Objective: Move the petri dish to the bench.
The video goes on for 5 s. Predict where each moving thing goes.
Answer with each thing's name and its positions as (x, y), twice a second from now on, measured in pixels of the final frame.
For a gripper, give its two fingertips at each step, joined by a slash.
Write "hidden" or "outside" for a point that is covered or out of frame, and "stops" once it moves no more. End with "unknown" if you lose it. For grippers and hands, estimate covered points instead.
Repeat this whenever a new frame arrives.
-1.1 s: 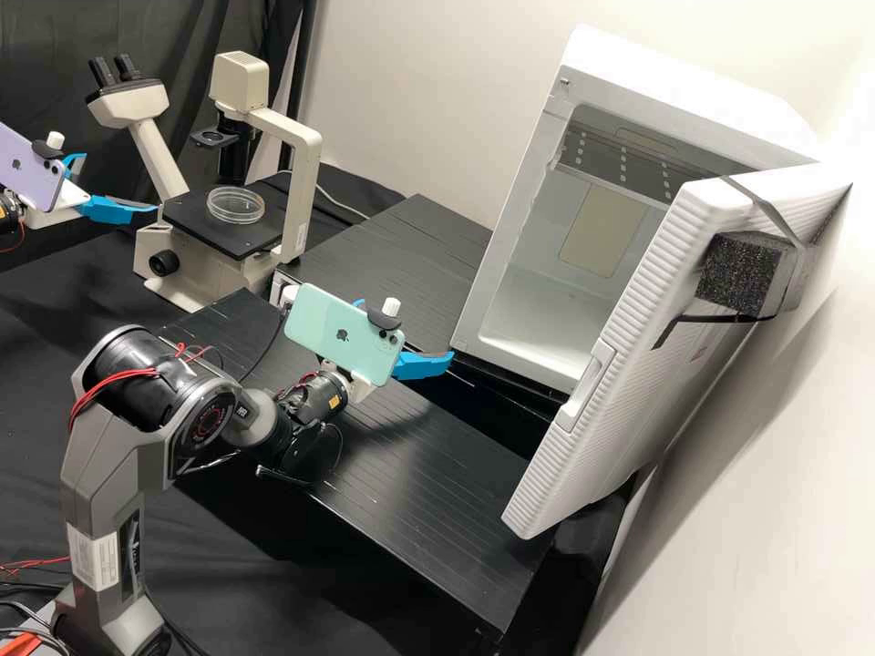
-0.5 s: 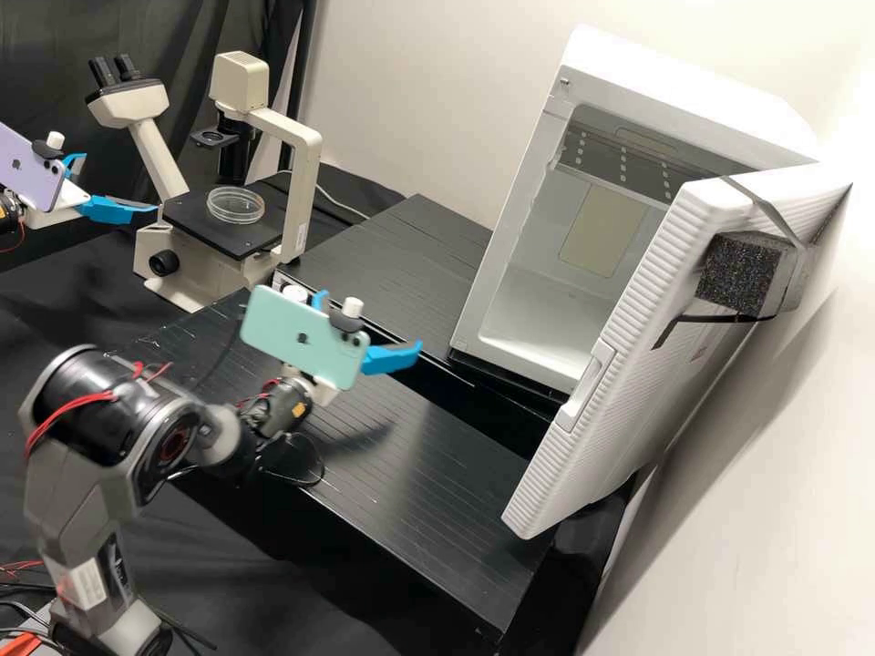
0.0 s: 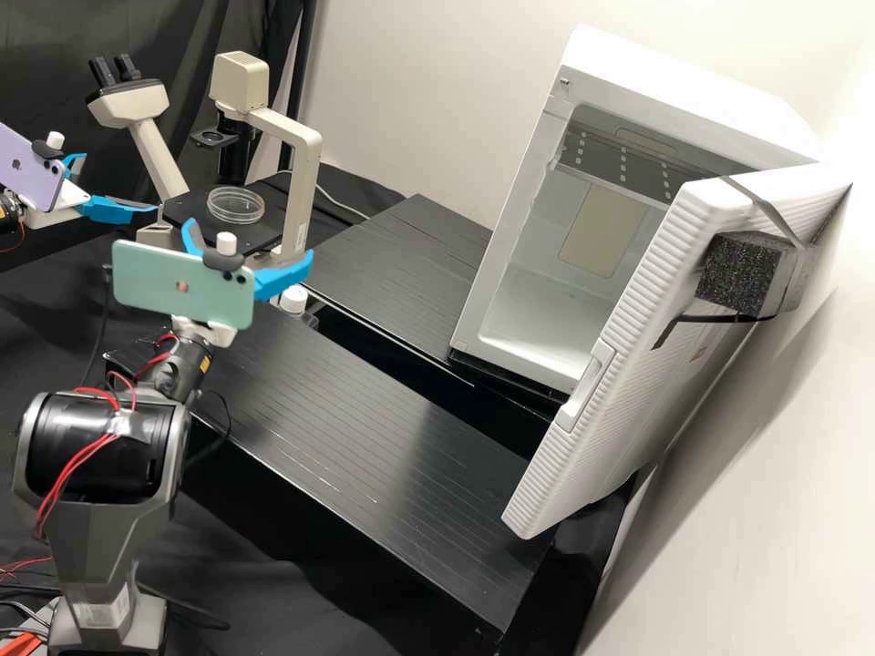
robot's right gripper: (311, 260)/(190, 226) (271, 213)/(151, 186) (261, 204)/(149, 178) (264, 207)/(159, 183) (272, 215)/(173, 191) (275, 221)/(179, 190) (275, 219)/(181, 191) (260, 214)/(198, 198) (258, 220)/(197, 203) stops

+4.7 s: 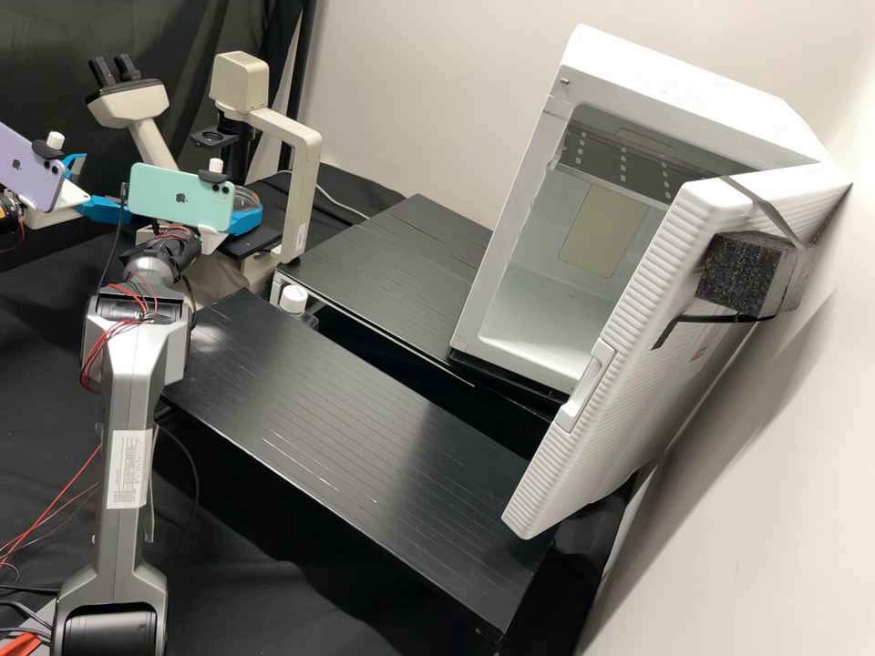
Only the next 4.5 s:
clear petri dish: (232, 205) (232, 208) (230, 212) (239, 212) (272, 283) (311, 334) (349, 386) (353, 392) stops
robot's right gripper: (258, 222)/(198, 205) (258, 225)/(197, 207) (258, 215)/(193, 193) (269, 217)/(195, 199) (304, 293)/(228, 269) (367, 387)/(304, 354) (386, 411)/(326, 373) (378, 409)/(317, 372) (391, 425)/(299, 366) (386, 413)/(291, 352)

